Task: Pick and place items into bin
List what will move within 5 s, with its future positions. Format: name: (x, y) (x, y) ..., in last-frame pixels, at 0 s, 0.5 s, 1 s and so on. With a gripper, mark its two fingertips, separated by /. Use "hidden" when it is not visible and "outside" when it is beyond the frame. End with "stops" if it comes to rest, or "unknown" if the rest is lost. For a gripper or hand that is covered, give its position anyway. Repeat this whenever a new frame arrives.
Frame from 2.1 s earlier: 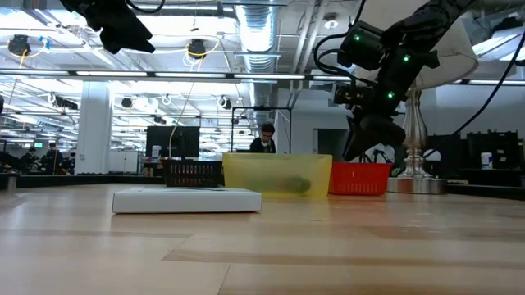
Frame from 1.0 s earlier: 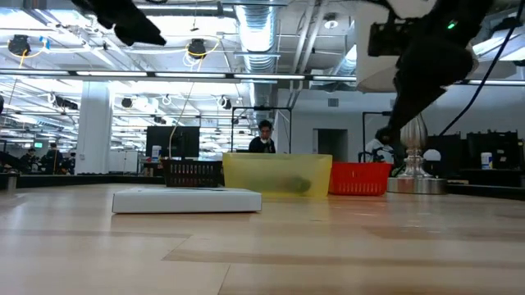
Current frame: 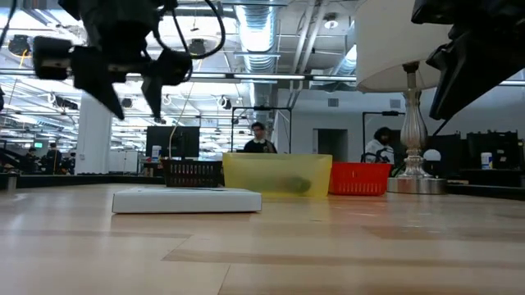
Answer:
flat white box: (187, 201) (187, 201) (191, 201) (197, 201) (199, 201) (199, 201) (199, 201) (199, 201) (215, 201) (249, 201) (253, 200)
robot's left gripper: (159, 115)/(127, 116) (144, 155)/(103, 166) (147, 176)/(106, 189) (158, 185)/(117, 200) (159, 179)/(118, 197) (162, 175)/(121, 194) (158, 184)/(115, 202) (172, 189)/(130, 207) (169, 202)/(130, 218) (177, 216)/(176, 216) (189, 206)/(189, 206)

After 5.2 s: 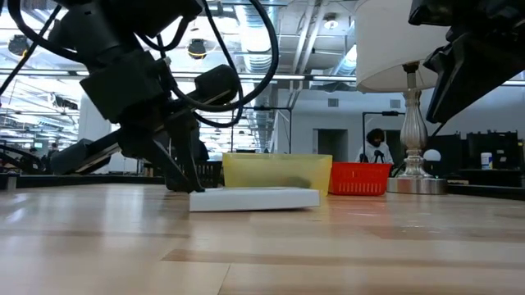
flat white box: (254, 199) (263, 200) (271, 200) (271, 200) (271, 200) (271, 200) (271, 200) (271, 200) (271, 200) (271, 200) (280, 200)
robot's left gripper: (192, 199)/(192, 199) (214, 145)/(214, 145) (223, 131)/(223, 131) (236, 120)/(218, 135) (230, 140)/(201, 160) (230, 137)/(200, 156) (233, 137)/(204, 155) (231, 134)/(202, 153) (235, 135)/(201, 155) (234, 134)/(195, 157) (243, 182)/(204, 205)

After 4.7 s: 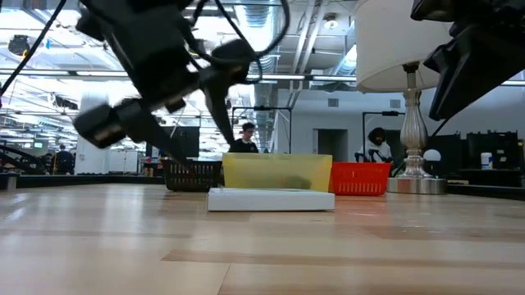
flat white box: (271, 200) (286, 200) (309, 201) (346, 198) (345, 185) (343, 167) (354, 163) (358, 125) (355, 101) (355, 125) (360, 179)
robot's left gripper: (234, 147)/(195, 170) (254, 195)/(216, 217) (245, 226)/(224, 236) (295, 236)/(295, 237) (308, 219)/(308, 219) (305, 200)/(304, 200) (331, 173)/(331, 173) (353, 128)/(353, 128) (356, 96)/(356, 96) (354, 106)/(354, 106) (368, 117)/(368, 117)
robot's right gripper: (441, 118)/(434, 120) (443, 117)/(436, 119) (441, 116)/(434, 118) (455, 82)/(444, 89) (476, 56)/(460, 67) (477, 56)/(461, 67) (462, 37)/(450, 50) outside/(460, 6) outside/(488, 2) outside outside/(499, 5)

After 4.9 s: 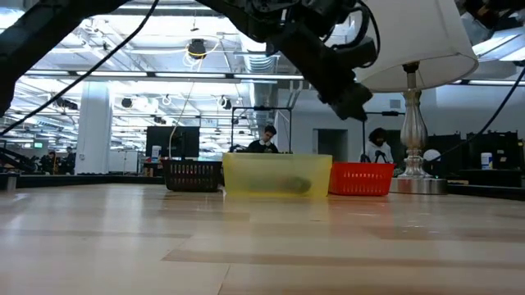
robot's left gripper: (367, 116)/(367, 116) (363, 100)/(363, 100) outside outside (196, 62)/(196, 62) (176, 86)/(176, 86) (176, 82)/(176, 82) (156, 47)/(156, 47) (143, 56)/(143, 56) (143, 78)/(143, 78) (143, 79)/(143, 79)
robot's right gripper: outside/(495, 5) outside/(508, 4) outside outside outside (448, 9)/(440, 19) (458, 24)/(447, 35) (455, 44)/(444, 53) stops

